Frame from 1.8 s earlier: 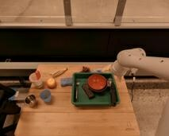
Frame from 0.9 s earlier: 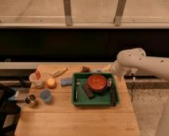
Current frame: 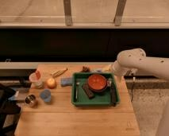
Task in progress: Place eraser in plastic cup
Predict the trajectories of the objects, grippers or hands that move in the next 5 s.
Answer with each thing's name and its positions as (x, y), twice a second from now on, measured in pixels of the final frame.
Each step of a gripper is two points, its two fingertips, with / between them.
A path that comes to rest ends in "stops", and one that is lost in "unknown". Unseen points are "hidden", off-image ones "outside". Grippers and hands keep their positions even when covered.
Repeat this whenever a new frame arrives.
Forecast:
red bowl: (97, 83) (97, 83) (97, 83) (97, 83) (97, 83) (97, 83) (97, 83) (97, 83) (98, 81) (98, 80) (98, 80)
robot's right gripper: (105, 71)/(121, 80) (105, 71)/(121, 80) (94, 73)/(112, 77) (86, 83)/(105, 83) (85, 86)/(103, 84) (82, 91)/(100, 90) (82, 94)/(99, 94) (81, 96)/(97, 95) (81, 94)/(97, 93) (81, 94)/(97, 93) (83, 94)/(92, 94)

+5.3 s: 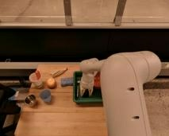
dark rectangular eraser: (87, 90) (89, 88) (91, 86) (93, 83) (92, 81) (88, 77) (75, 74) (58, 74) (49, 76) (49, 76) (46, 82)
robot's right gripper: (85, 95)/(89, 95) (89, 93)/(90, 93) (94, 86)/(96, 86) (95, 81)/(97, 81) (95, 79)/(96, 79) (93, 73)/(94, 73) (79, 70)/(80, 70) (60, 71)/(61, 70) (53, 72)/(54, 71) (53, 72)/(54, 71) (49, 77)/(50, 77)

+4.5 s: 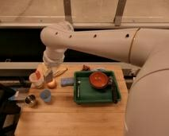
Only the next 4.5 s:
dark rectangular eraser: (49, 76) (46, 82) (43, 88) (43, 90) (45, 91) (45, 90) (46, 90) (46, 90) (46, 91) (44, 94)
robot's right gripper: (53, 72)/(54, 71) (49, 77)/(50, 77) (45, 83)/(47, 83) (46, 85)/(47, 85) (48, 85)/(50, 84) (47, 85)/(51, 83) (49, 84)/(50, 84) (45, 86)/(53, 82) (40, 88)/(57, 80) (40, 88)/(58, 80)

